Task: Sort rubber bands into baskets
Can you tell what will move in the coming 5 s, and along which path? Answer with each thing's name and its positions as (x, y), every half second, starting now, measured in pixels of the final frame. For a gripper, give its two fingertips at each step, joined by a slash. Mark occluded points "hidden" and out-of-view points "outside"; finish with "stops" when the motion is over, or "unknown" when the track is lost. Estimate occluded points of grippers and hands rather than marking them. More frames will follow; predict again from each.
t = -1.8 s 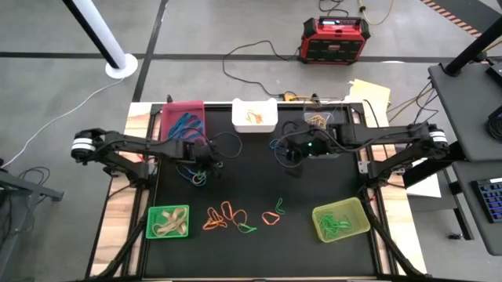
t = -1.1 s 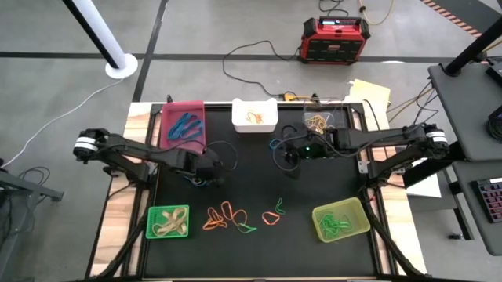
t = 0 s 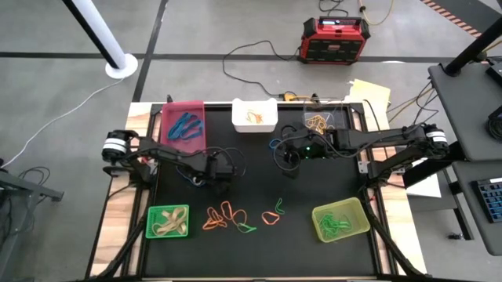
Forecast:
tan rubber band: hidden (227, 170) (220, 182) (160, 219) (156, 226) (161, 225) (165, 223) stops
left gripper: (217, 171)/(218, 168) (224, 169)/(224, 167) (214, 185)/(216, 183) (166, 219)/(169, 218) (163, 225)/(165, 224) (166, 225)/(171, 222) (168, 226)/(177, 221) (178, 225)/(187, 218) (194, 213)/(202, 204) (205, 195)/(210, 184) (208, 185)/(211, 175)
right gripper: (284, 163)/(282, 153) (284, 163)/(282, 153) (284, 163)/(282, 153) (284, 164)/(282, 154) (284, 164)/(282, 154) (283, 164)/(282, 153) (283, 163)/(281, 152) (281, 167)/(279, 157) (286, 175)/(283, 165) (289, 169)/(286, 159) (283, 166)/(280, 156)

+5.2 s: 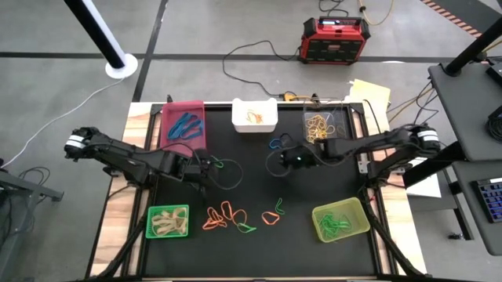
blue rubber band: (277, 143) hidden hidden hidden hidden (240, 173) (232, 177) (232, 179) (233, 178) (232, 174) (210, 150)
left gripper: (209, 182)/(212, 172) (212, 179)/(214, 169) (216, 179)/(215, 169) (218, 180)/(219, 172) (220, 175)/(220, 165) (224, 181)/(225, 171) (228, 182)/(229, 171) (230, 182)/(231, 173) (230, 178)/(230, 175) (228, 173)/(228, 171) (208, 152)/(208, 149)
right gripper: (281, 164)/(278, 154) (273, 152)/(273, 142) (273, 149)/(275, 141) (274, 146)/(275, 143) (266, 149)/(266, 146) (243, 173)/(242, 170) (235, 178)/(234, 176) (235, 180)/(234, 177) (236, 179)/(234, 174) (238, 174)/(235, 164) (238, 161)/(237, 151)

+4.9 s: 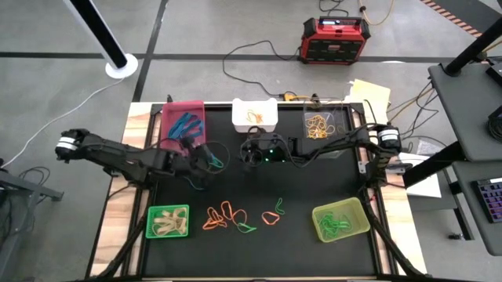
blue rubber band: (214, 159) (197, 124) (194, 125) (191, 128) stops
green rubber band: (215, 162) (215, 162) (215, 162) (215, 162) (215, 162) hidden hidden hidden (236, 176) (238, 178) (239, 180)
left gripper: (213, 160)/(213, 157) (196, 128)/(195, 124) (201, 137)/(199, 127) (210, 154)/(210, 143) (215, 166)/(216, 156) (214, 167)/(216, 159) (216, 166)/(217, 161) (218, 165)/(219, 163) (230, 172)/(231, 170) (237, 178)/(238, 175) (236, 180)/(238, 174)
right gripper: (238, 161)/(237, 151) (238, 161)/(237, 151) (239, 162)/(237, 153) (240, 164)/(238, 154) (240, 166)/(238, 156) (240, 166)/(238, 157) (239, 169)/(237, 160) (238, 172)/(236, 163) (239, 180)/(236, 170) (241, 183)/(239, 175) (243, 182)/(242, 178)

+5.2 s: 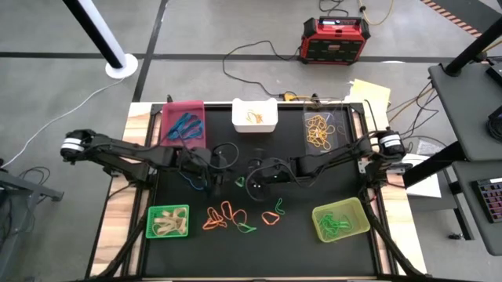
green rubber band: (240, 182) (289, 199) (325, 222) (335, 226) stops
green rubber band: (280, 206) (280, 206) (280, 206) (280, 206) (280, 206) (280, 206) hidden hidden hidden (299, 206) (329, 220)
left gripper: (235, 182)/(237, 172) (223, 182)/(225, 172) (223, 182)/(226, 173) (221, 183)/(224, 174) (213, 181)/(216, 171) (212, 181)/(215, 171) (215, 181)/(218, 172) stops
right gripper: (244, 181)/(243, 179) (290, 196)/(289, 194) (326, 221)/(324, 219) (332, 225)/(325, 219) (314, 215)/(307, 208) (291, 212)/(285, 203) (283, 211)/(278, 204) (281, 209)/(279, 205) (287, 205)/(285, 202) (303, 204)/(301, 202) (336, 220)/(334, 218)

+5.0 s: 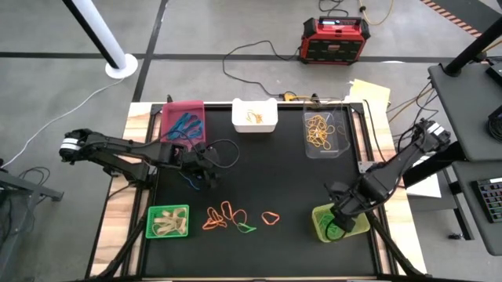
orange rubber band: (227, 211) (227, 211) (227, 211) (227, 211) (227, 211) (230, 208) (237, 200) (243, 194) (249, 187) (260, 167) (253, 131)
left gripper: (217, 179)/(220, 170) (217, 182)/(220, 172) (216, 197)/(222, 188) (217, 209)/(225, 202) (221, 211)/(226, 208) (226, 207)/(228, 205) (233, 196)/(234, 194) (240, 191)/(241, 188) (247, 185)/(248, 183) (233, 190)/(237, 180) (228, 190)/(232, 181)
right gripper: (336, 220)/(334, 218) (339, 223)/(331, 216) (329, 220)/(322, 212) (322, 219)/(316, 210) (319, 219)/(313, 210) (306, 212)/(301, 203) (282, 198)/(280, 188) (267, 193)/(266, 186) (252, 187)/(251, 184) (260, 168)/(260, 165) (256, 130)/(256, 128)

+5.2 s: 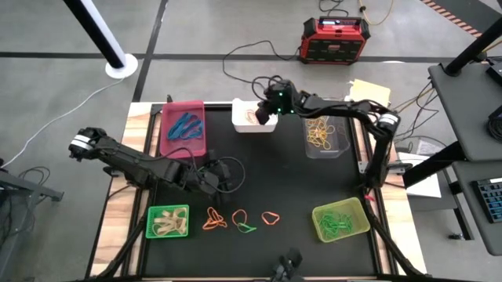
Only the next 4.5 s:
green rubber band: (204, 170) hidden hidden hidden hidden hidden (230, 182) (236, 182) (240, 187) (240, 186)
left gripper: (227, 190)/(231, 181) (220, 187)/(224, 177) (214, 183)/(218, 174) (208, 179)/(212, 170) (206, 175)/(209, 169) (210, 174)/(212, 171) (223, 179)/(224, 177) (235, 182)/(235, 179) (238, 186)/(239, 183) (238, 186)/(239, 183)
right gripper: (254, 115)/(255, 113) (258, 132)/(258, 127) (262, 149)/(261, 141) (265, 163)/(263, 153) (264, 165)/(262, 156) (263, 169)/(260, 159) (261, 176)/(258, 166) (260, 186)/(257, 175) (261, 189)/(259, 178) (264, 190)/(260, 179)

